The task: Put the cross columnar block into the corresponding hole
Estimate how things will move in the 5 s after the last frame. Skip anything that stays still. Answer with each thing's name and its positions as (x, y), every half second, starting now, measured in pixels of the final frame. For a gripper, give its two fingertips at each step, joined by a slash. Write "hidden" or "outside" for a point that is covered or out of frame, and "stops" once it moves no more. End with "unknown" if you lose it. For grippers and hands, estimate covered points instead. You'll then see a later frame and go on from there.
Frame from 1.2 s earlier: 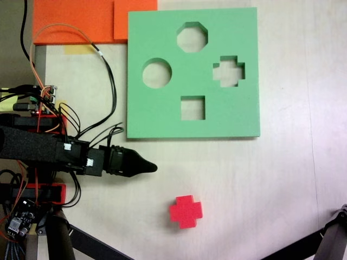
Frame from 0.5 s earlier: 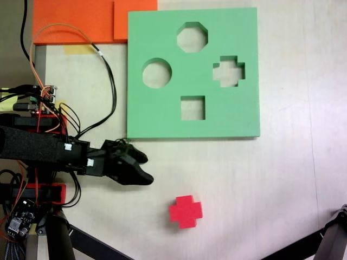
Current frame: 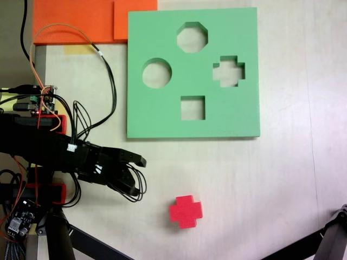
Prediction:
red cross-shaped block: (186, 212) (186, 212) (186, 212) (186, 211) (189, 213) (186, 205) (181, 170) (178, 107) (206, 77) (217, 70) (214, 71)
black robot gripper: (145, 164)/(138, 193) (159, 190)/(157, 234) (179, 194)/(178, 235) (184, 196)/(183, 231) (188, 197)/(185, 228) (183, 189)/(180, 219) (176, 154)/(173, 186) (170, 91)/(167, 124) (195, 61)/(190, 95) (206, 54)/(201, 89) (203, 55)/(200, 90)

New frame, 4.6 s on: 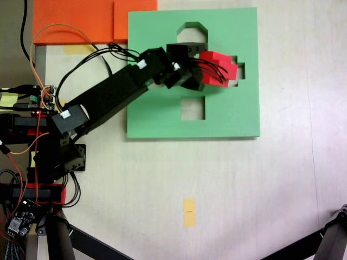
red cross-shaped block: (218, 69) (213, 72) (208, 74) (214, 71) (223, 66) (229, 66) stops
black robot gripper: (207, 53)/(202, 88) (202, 56)/(200, 90) (198, 58)/(197, 92) (207, 55)/(208, 89) (219, 51)/(222, 83) (225, 51)/(231, 84) (225, 51)/(229, 87) (206, 50)/(212, 91) (180, 90)/(193, 123) (166, 155)/(174, 169) (158, 165)/(159, 166)

